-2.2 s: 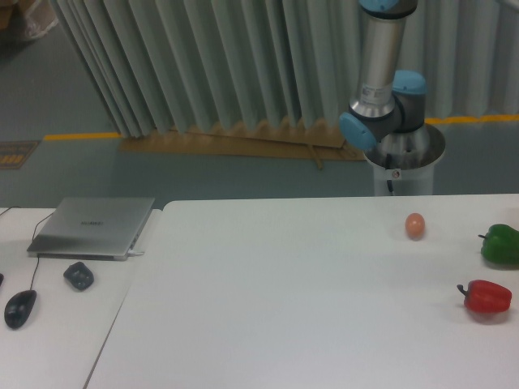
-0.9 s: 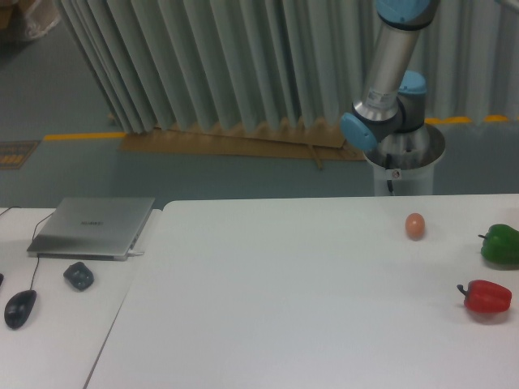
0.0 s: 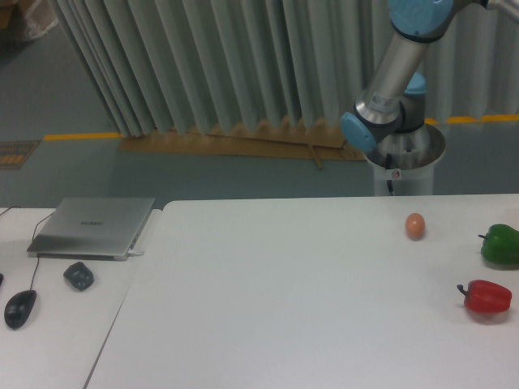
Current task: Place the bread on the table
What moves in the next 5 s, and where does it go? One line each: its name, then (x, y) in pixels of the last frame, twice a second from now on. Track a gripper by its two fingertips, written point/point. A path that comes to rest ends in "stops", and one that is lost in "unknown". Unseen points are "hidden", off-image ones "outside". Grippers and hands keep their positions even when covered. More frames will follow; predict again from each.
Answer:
bread piece: hidden hidden hidden hidden hidden hidden (509, 255) (497, 290) (493, 314) (489, 326) (481, 334)
gripper: outside outside outside outside outside outside (515, 255)/(502, 245) (494, 300)/(482, 290) (501, 318)/(487, 307) (503, 319)/(484, 303) outside/(482, 286)

